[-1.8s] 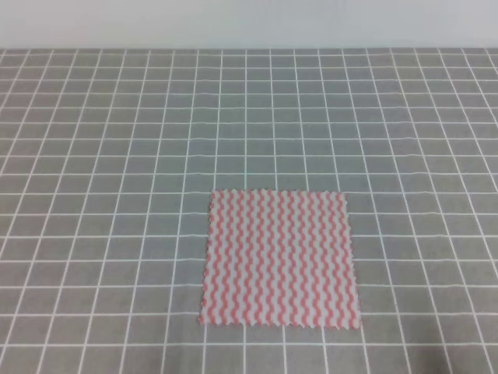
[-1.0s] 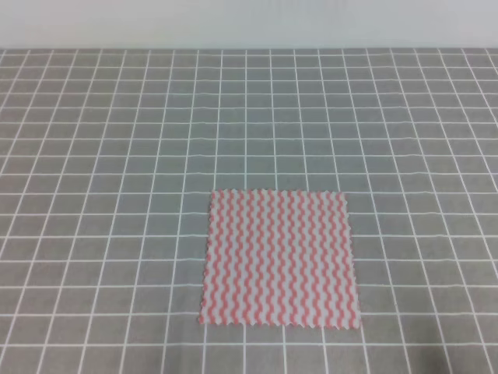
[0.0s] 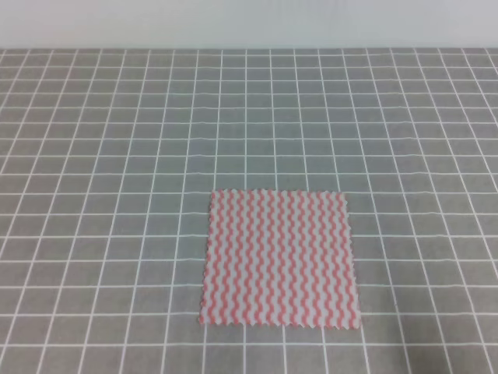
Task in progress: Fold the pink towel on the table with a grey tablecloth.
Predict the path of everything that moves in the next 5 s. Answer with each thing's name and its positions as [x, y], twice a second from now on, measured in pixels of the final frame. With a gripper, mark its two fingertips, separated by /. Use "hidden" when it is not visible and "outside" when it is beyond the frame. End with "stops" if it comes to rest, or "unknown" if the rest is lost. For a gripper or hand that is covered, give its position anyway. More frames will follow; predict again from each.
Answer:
left gripper: outside outside outside [106, 258]/[108, 271] [136, 250]/[138, 263] [154, 245]/[157, 258] stops
right gripper: outside outside outside [467, 294]/[463, 311] [396, 295]/[395, 311] [352, 293]/[353, 311] [346, 286]/[348, 310] [340, 278]/[343, 310] [337, 276]/[341, 309] [337, 282]/[345, 315] [338, 286]/[349, 317]

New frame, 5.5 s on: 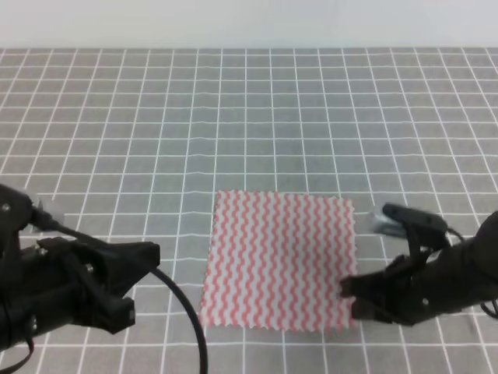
pink zigzag towel: [281, 262] [278, 253] [276, 249] [276, 248] [276, 248] [276, 248] [277, 248] [277, 248] [277, 247] [278, 245] [282, 239]
left gripper: [157, 247]/[159, 262] [180, 267]/[181, 281] [199, 276]/[203, 296] [216, 276]/[225, 307] [215, 287]/[224, 320] [213, 289]/[223, 319] [214, 293]/[225, 321] [215, 298]/[225, 323] [216, 300]/[223, 314] [221, 293]/[225, 299] [233, 264]/[236, 271]
right gripper: [342, 285]/[352, 313] [327, 252]/[339, 277] [320, 235]/[332, 259] [318, 229]/[331, 252] [317, 227]/[330, 249] [317, 227]/[330, 249] [317, 227]/[329, 249] [317, 227]/[329, 250] [317, 228]/[330, 251] [322, 226]/[334, 249] [329, 219]/[341, 243]

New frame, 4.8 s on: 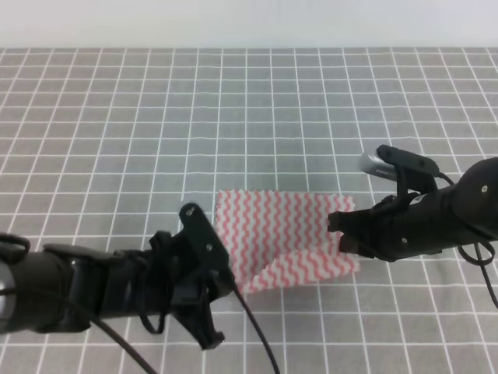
pink zigzag towel: [280, 242] [284, 234] [285, 230] [286, 226] [286, 225] stops
left gripper: [229, 280]/[233, 288] [238, 240]/[241, 246] [232, 225]/[235, 231] [224, 212]/[226, 219] [225, 209]/[227, 215] [227, 209]/[229, 215] stops
right gripper: [328, 221]/[340, 246] [330, 215]/[341, 239] [331, 206]/[343, 231] [328, 193]/[339, 220] [327, 187]/[339, 214] [327, 183]/[339, 209] [327, 178]/[339, 205] [335, 176]/[346, 204] [335, 183]/[346, 211] [333, 180]/[345, 208] [331, 177]/[342, 206]

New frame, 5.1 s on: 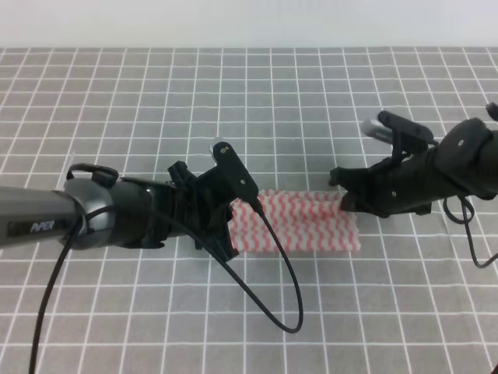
left gripper: [230, 210]/[231, 216] [231, 208]/[232, 214] [228, 190]/[230, 196] [223, 160]/[226, 166] [218, 131]/[221, 137] [239, 175]/[243, 180] [251, 204]/[254, 210] [251, 207]/[254, 213] [250, 207]/[253, 212] [248, 206]/[251, 211] [245, 200]/[248, 205]
right gripper: [330, 177]/[342, 206] [330, 180]/[342, 210] [330, 182]/[341, 212] [329, 182]/[341, 212] [328, 183]/[340, 213] [329, 175]/[340, 206] [329, 169]/[338, 201] [326, 160]/[328, 192] [321, 158]/[323, 189] [318, 163]/[325, 194] [324, 159]/[331, 190]

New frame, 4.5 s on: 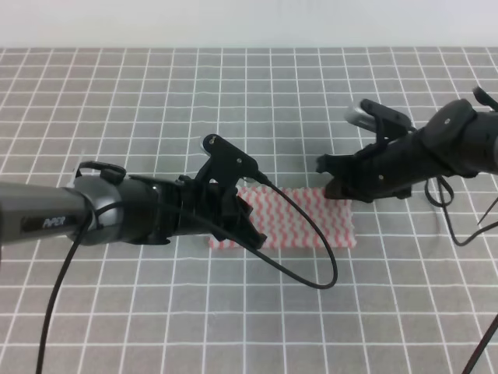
left gripper: [248, 206]/[251, 211] [245, 199]/[248, 205] [254, 207]/[251, 216] [260, 229]/[257, 240] [261, 238]/[256, 248] [253, 238]/[249, 248] [245, 237]/[241, 248] [237, 234]/[234, 246] [241, 217]/[237, 229] [242, 210]/[238, 223] [240, 200]/[237, 214]
right gripper: [317, 164]/[325, 194] [324, 159]/[331, 190] [310, 168]/[316, 204] [303, 185]/[311, 223] [304, 192]/[315, 231] [307, 196]/[318, 235] [310, 198]/[322, 237] [314, 200]/[326, 239] [321, 196]/[334, 235] [326, 190]/[341, 229] [326, 173]/[339, 209]

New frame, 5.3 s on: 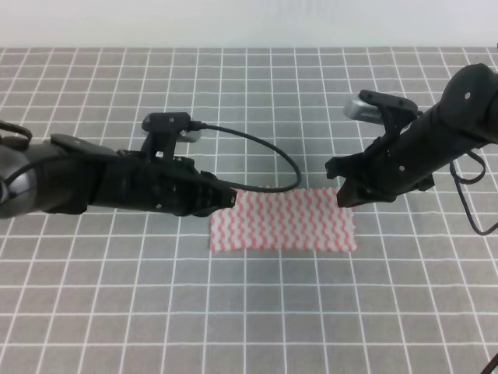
pink zigzag towel: [282, 219] [282, 219] [282, 219] [282, 219] [282, 219] [282, 219] [282, 218] [282, 218] [282, 218] [281, 216] [273, 214]
left gripper: [236, 192]/[233, 205] [239, 201]/[236, 213] [237, 206]/[235, 219] stops
right gripper: [326, 168]/[338, 205] [325, 170]/[338, 207] [327, 176]/[338, 213] [330, 182]/[338, 219] [328, 182]/[335, 220] [327, 179]/[333, 217] [327, 177]/[332, 216] [327, 176]/[332, 215] [327, 180]/[337, 218] [320, 165]/[330, 205] [303, 154]/[305, 195]

